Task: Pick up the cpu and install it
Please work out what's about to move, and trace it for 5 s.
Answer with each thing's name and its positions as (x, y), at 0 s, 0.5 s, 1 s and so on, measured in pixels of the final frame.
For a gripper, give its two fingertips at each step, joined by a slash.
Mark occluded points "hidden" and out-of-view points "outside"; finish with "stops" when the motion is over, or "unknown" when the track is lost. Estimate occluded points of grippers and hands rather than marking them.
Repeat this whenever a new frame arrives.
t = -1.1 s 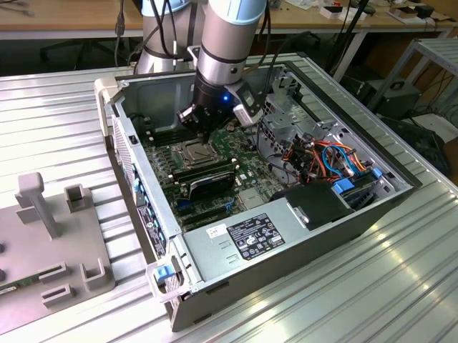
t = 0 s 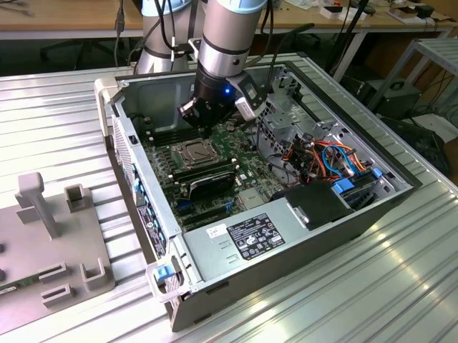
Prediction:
gripper: (205, 139)/(205, 140) (205, 140)/(205, 140) (205, 140)/(205, 140) (205, 140)/(205, 140) (205, 140)/(205, 140) (206, 141)/(206, 141) (207, 142)/(207, 142) (209, 145)/(208, 145) (210, 148)/(210, 148) (212, 150)/(212, 150) (212, 151)/(212, 151)

